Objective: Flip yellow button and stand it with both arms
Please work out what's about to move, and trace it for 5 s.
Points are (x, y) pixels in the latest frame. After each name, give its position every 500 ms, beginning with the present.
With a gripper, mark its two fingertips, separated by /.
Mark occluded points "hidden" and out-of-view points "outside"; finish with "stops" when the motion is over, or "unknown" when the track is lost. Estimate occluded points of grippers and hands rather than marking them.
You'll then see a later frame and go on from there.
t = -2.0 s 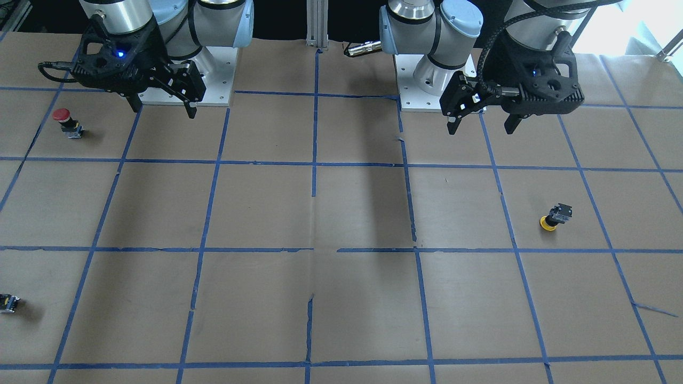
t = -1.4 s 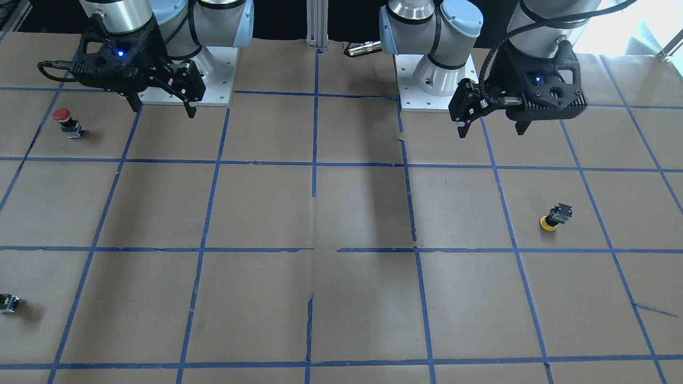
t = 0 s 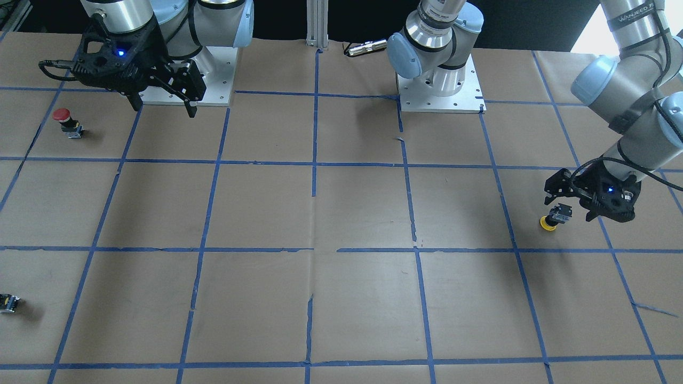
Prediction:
yellow push button: (556, 217) (556, 217) (556, 217) (530, 208) (493, 196) (441, 174) (384, 146) (326, 119) (318, 116) stops
robot's left gripper: (586, 217)/(548, 202) (579, 224)/(544, 208) (575, 216)/(545, 206) (559, 212)/(544, 207) (511, 197)/(498, 189) (436, 167)/(430, 157) (353, 140)/(351, 127) (319, 114)/(319, 97) stops
robot's right gripper: (192, 114)/(142, 108) (192, 114)/(142, 108) (192, 114)/(142, 108) (193, 113)/(143, 108) (195, 116)/(146, 111) (210, 118)/(171, 106) (231, 136)/(212, 110) (242, 134)/(231, 101) (258, 123)/(248, 90) (279, 126)/(269, 93) (290, 137)/(281, 103)

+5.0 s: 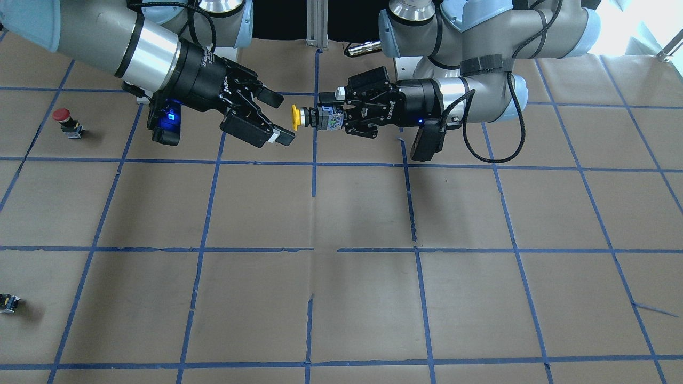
yellow push button: (318, 118) (318, 118) (318, 118) (318, 118) (319, 118) (286, 129) (254, 140) (214, 154) (167, 173) (120, 192) (81, 200)
robot's left gripper: (317, 116)/(318, 99) (317, 116)/(318, 100) (317, 116)/(318, 100) (317, 116)/(318, 99) (317, 116)/(318, 99) (324, 125)/(326, 89) (336, 129)/(331, 96) (356, 137)/(342, 111) (410, 158)/(380, 146) (485, 155)/(442, 153) (514, 131)/(466, 133)
robot's right gripper: (290, 137)/(281, 103) (294, 137)/(286, 101) (300, 141)/(292, 104) (302, 137)/(297, 110) (304, 132)/(300, 115) (295, 138)/(292, 121) (244, 155)/(244, 138) (204, 157)/(195, 146) (162, 171)/(144, 167) (131, 192)/(111, 194) (93, 197)/(73, 204)

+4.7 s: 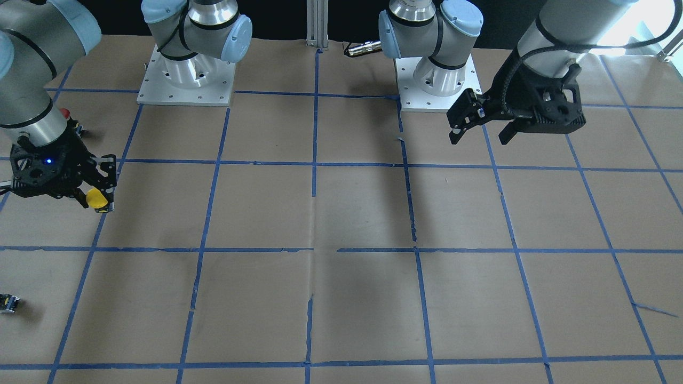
yellow push button: (99, 201) (68, 200) (50, 194) stops
robot's left gripper: (499, 142)/(454, 141) (514, 127)/(464, 128) (511, 128)/(460, 129) (519, 130)/(468, 133) stops
robot's right gripper: (113, 197)/(92, 202) (81, 195)/(61, 203) (60, 186)/(41, 196) (53, 176)/(36, 187) (60, 180)/(45, 193) (59, 180)/(45, 192) (53, 177)/(39, 189) (54, 168)/(25, 191) (42, 161)/(3, 183) (44, 136)/(0, 142) (57, 113)/(19, 102)

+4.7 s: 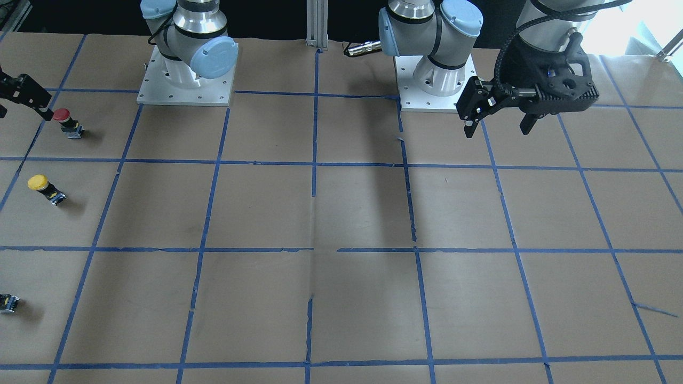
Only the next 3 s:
robot's right gripper: (49, 119)/(7, 116) (76, 120)/(39, 105) (160, 136)/(121, 119) (185, 131)/(139, 117) (188, 135)/(141, 121) (180, 134)/(132, 123) (180, 130)/(131, 120)

